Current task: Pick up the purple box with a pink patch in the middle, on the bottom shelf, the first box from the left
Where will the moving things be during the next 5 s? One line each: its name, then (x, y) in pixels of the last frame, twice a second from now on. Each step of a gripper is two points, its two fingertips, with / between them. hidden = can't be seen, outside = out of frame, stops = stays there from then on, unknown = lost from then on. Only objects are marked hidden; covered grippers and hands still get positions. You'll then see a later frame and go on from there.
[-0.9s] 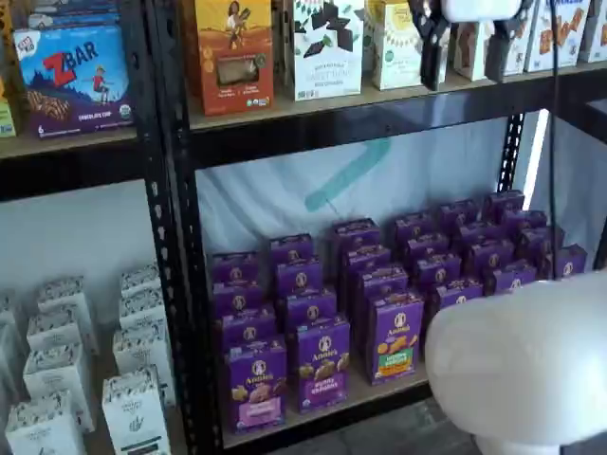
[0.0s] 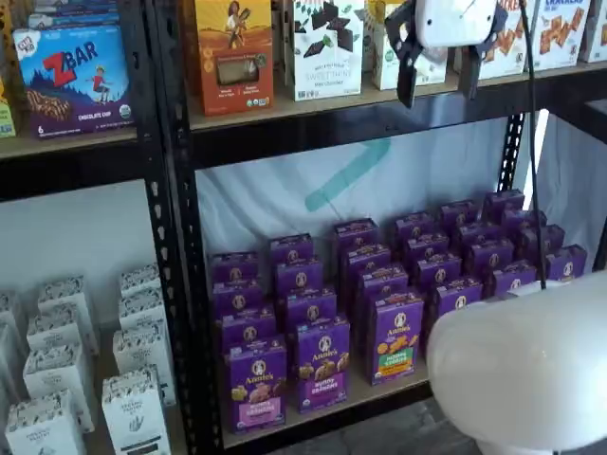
white gripper with black fingers: (408, 106)/(468, 98) (399, 132)/(457, 123) (392, 156)/(449, 146) (384, 181)/(440, 171) (384, 209)/(439, 195) (373, 234)/(427, 222) (362, 249)/(414, 239) (349, 263)/(400, 253) (336, 273)/(387, 264) (325, 282)/(375, 272) (318, 291)/(367, 282)

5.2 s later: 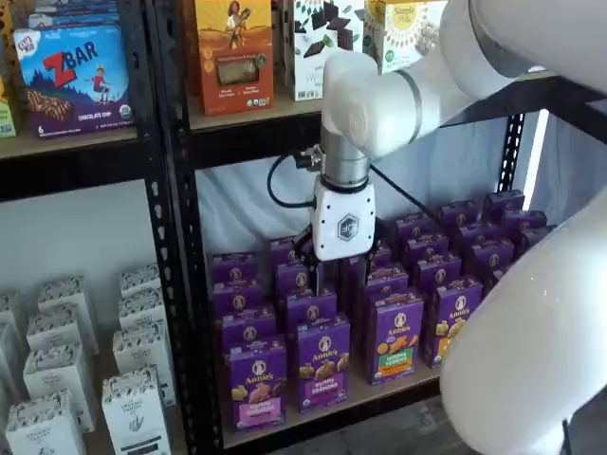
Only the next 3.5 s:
white gripper with black fingers: (316, 295)/(364, 285) (312, 304)/(360, 295) (308, 314)/(356, 304) (299, 318)/(345, 309) (294, 324)/(338, 315) (291, 334)/(334, 325) (288, 344)/(330, 335) (282, 347)/(323, 337)

